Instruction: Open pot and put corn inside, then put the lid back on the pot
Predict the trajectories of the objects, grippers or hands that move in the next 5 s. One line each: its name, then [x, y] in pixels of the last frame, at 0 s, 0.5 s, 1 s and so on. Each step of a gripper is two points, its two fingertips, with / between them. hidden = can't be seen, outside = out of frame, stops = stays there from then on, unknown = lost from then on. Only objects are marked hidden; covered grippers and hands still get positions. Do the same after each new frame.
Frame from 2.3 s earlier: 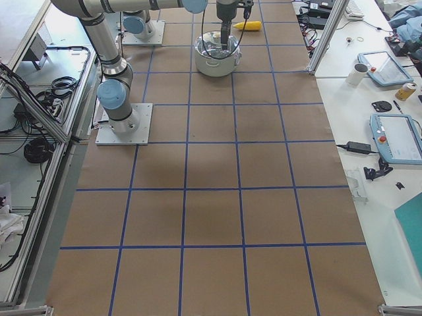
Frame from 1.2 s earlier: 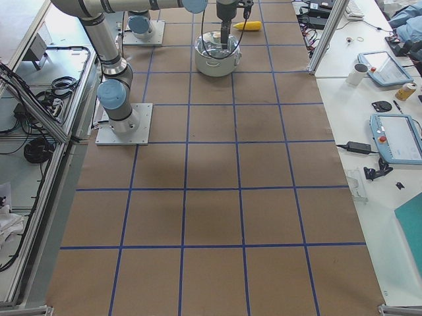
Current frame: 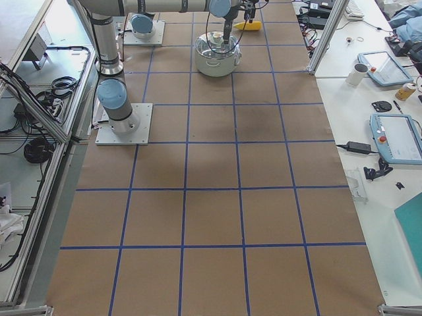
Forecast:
yellow corn cob: [249, 26] [249, 25] [249, 23] [249, 22] hidden hidden hidden [227, 18] [222, 28] [220, 37] [218, 45]
left gripper: [226, 44]/[226, 36] [223, 44]/[223, 36] [220, 44]/[220, 36] [217, 43]/[217, 36] [218, 42]/[218, 36] [219, 41]/[219, 36] [220, 42]/[220, 38] [217, 47]/[217, 43] stops
right gripper: [251, 23]/[250, 17] [250, 24]/[249, 19] [250, 26]/[249, 20] [249, 27]/[249, 22] outside outside outside [227, 23]/[227, 17] [223, 33]/[223, 27] [221, 37]/[221, 29] [220, 38]/[220, 29]

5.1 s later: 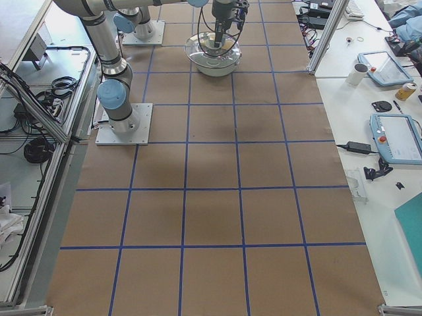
glass pot lid: [212, 50] [212, 49] [211, 47] [211, 45] [215, 43] stops
left gripper: [217, 47]/[217, 43] [216, 47]/[216, 43] [215, 44]/[215, 40] [214, 42]/[214, 38] [217, 41]/[217, 37] stops

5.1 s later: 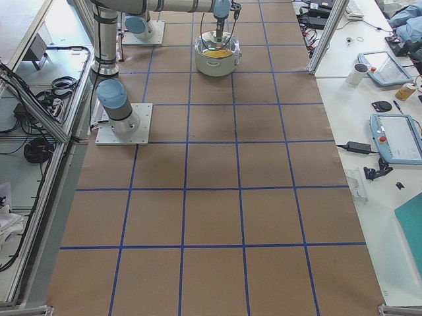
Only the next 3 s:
left gripper: [218, 42]/[218, 35] [220, 39]/[220, 32] [221, 37]/[221, 29] [221, 41]/[221, 33] [222, 47]/[222, 38] [222, 53]/[222, 42] [222, 53]/[222, 42]

